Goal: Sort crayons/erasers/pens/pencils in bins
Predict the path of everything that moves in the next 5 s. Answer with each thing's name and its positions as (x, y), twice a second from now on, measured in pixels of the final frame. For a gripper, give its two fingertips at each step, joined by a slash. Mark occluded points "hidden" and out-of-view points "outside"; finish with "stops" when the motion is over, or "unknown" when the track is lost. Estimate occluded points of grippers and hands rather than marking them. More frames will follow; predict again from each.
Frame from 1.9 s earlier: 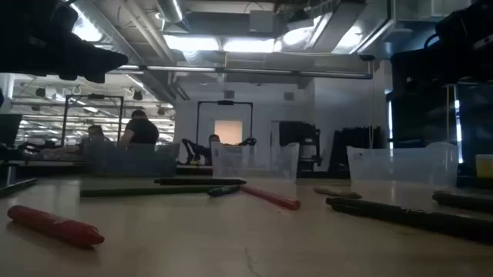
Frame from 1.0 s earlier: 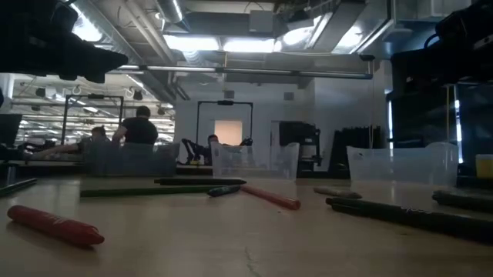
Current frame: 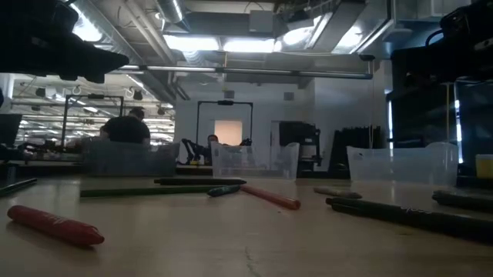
robot's left gripper: (129, 61)/(128, 61) (131, 61)/(130, 61) (136, 58)/(136, 58) (132, 44)/(132, 44) (127, 51)/(127, 51) (136, 52)/(136, 52) (136, 37)/(136, 36) (136, 34)/(135, 33) (147, 73)/(147, 72) (155, 104)/(155, 96) (195, 131)/(196, 128)
robot's right gripper: (397, 56)/(396, 56) (394, 59)/(393, 60) (394, 59)/(393, 60) (394, 59)/(393, 60) (394, 59)/(393, 60) (394, 59)/(393, 60) (394, 59)/(392, 60) (394, 58)/(392, 59) (385, 59)/(384, 60) (380, 55)/(380, 58) (361, 73)/(361, 86)

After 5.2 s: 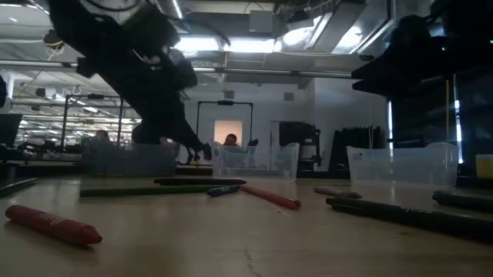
black pen: (200, 182) (200, 182) (200, 182) (201, 179) (212, 154) (233, 129) (255, 123) (253, 156) (253, 173) stops
robot's left gripper: (202, 154)/(203, 154) (214, 186)/(215, 188) (209, 190)/(209, 191) (215, 184)/(215, 185) (228, 158)/(228, 159) (247, 117)/(247, 118) (265, 126)/(266, 127) (263, 157)/(264, 158) (263, 148)/(264, 152) (315, 98)/(314, 96) (387, 140)/(379, 137)
robot's right gripper: (354, 77)/(355, 87) (349, 98)/(351, 107) (348, 109)/(351, 116) (348, 113)/(351, 121) (349, 113)/(352, 120) (349, 113)/(352, 120) (350, 116)/(354, 121) (351, 117)/(354, 122) (351, 119)/(355, 124) (351, 118)/(355, 122) (348, 112)/(352, 117)

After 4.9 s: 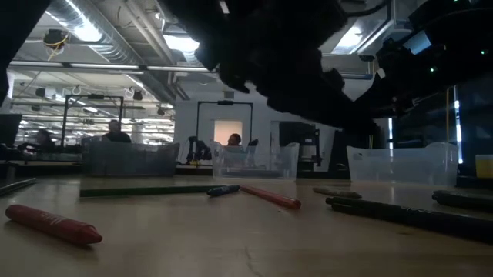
black pen with white logo: (416, 218) (412, 216) (407, 214) (389, 178) (308, 102) (263, 130) (259, 161) (257, 173) stops
robot's left gripper: (375, 129)/(368, 125) (390, 216)/(374, 220) (366, 225)/(362, 227) (339, 170)/(338, 170) (290, 102)/(289, 103) (256, 131)/(256, 131) (253, 161)/(254, 162) (255, 158)/(256, 160) (326, 116)/(324, 117) (457, 152)/(453, 159) outside/(488, 217)
robot's right gripper: (348, 112)/(352, 117) (348, 113)/(352, 117) (349, 114)/(353, 118) (349, 114)/(353, 118) (349, 114)/(352, 118) (349, 114)/(353, 118) (349, 114)/(353, 118) (349, 114)/(353, 118) (349, 105)/(353, 108) (376, 88)/(383, 88) (382, 97)/(390, 97)

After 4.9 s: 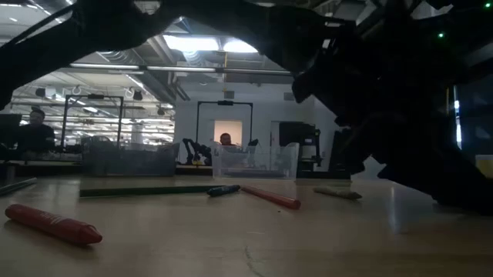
black pen: (470, 202) (459, 203) (435, 186) (398, 154) (358, 141) (314, 119) (281, 135) (253, 149) (252, 159) (250, 170) (250, 172)
robot's left gripper: outside (454, 224)/(452, 226) (427, 198)/(427, 199) (377, 136)/(377, 136) (336, 139)/(336, 139) (299, 99)/(299, 99) (266, 110)/(266, 110) (250, 152)/(250, 152) (242, 163)/(244, 164) (234, 103)/(236, 101) (167, 106)/(165, 103)
robot's right gripper: (382, 96)/(389, 96) (382, 87)/(390, 87) (385, 61)/(393, 62) (390, 45)/(398, 46) (395, 53)/(402, 55) (397, 64)/(403, 66) (395, 67)/(401, 70) (390, 57)/(397, 60) (388, 61)/(396, 64) (385, 62)/(393, 64) (384, 69)/(391, 71)

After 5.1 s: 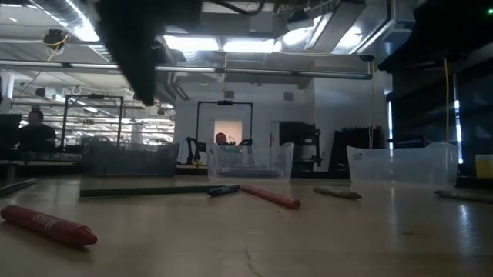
black pen: hidden hidden hidden hidden (135, 141) (180, 134) (255, 122) (251, 158) (247, 171) stops
red crayon: (49, 226) (49, 226) (49, 226) (49, 226) (98, 228) (146, 239) (194, 256) (248, 262) (243, 262) (214, 259) (201, 257)
robot's left gripper: (148, 105)/(144, 100) outside outside outside (54, 172)/(47, 173) (196, 126)/(195, 126) (246, 129)/(246, 129) (241, 161)/(241, 162) (239, 160)/(238, 163) (240, 128)/(239, 133) (219, 104)/(220, 107)
robot's right gripper: (384, 68)/(391, 71) (383, 67)/(391, 70) (382, 66)/(390, 69) (382, 66)/(390, 69) (382, 66)/(390, 69) (383, 67)/(390, 70) (381, 72)/(388, 74) (375, 84)/(383, 85) (373, 82)/(382, 83) (373, 83)/(382, 84) (374, 90)/(382, 92)

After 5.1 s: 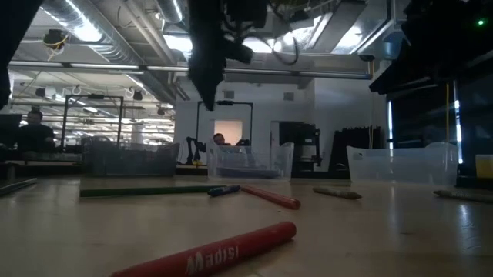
orange-red pencil: (270, 197) (270, 197) (270, 197) (270, 197) (270, 197) (271, 197) (274, 195) (277, 194) (258, 163) (235, 124) (216, 93)
blue crayon: (223, 190) (223, 190) (223, 190) (223, 190) (223, 190) (222, 190) (214, 190) (206, 191) (194, 190) (181, 190) (170, 189)
robot's left gripper: (210, 108)/(210, 112) (227, 128)/(226, 131) (274, 101)/(270, 104) (296, 132)/(288, 136) (300, 150)/(290, 150) (278, 186)/(262, 189) (263, 208)/(251, 210) (266, 207)/(262, 209) (272, 196)/(271, 197) (257, 142)/(256, 142) (208, 86)/(208, 87)
robot's right gripper: (374, 90)/(382, 93) (364, 88)/(371, 91) (360, 92)/(366, 94) (361, 94)/(367, 96) stops

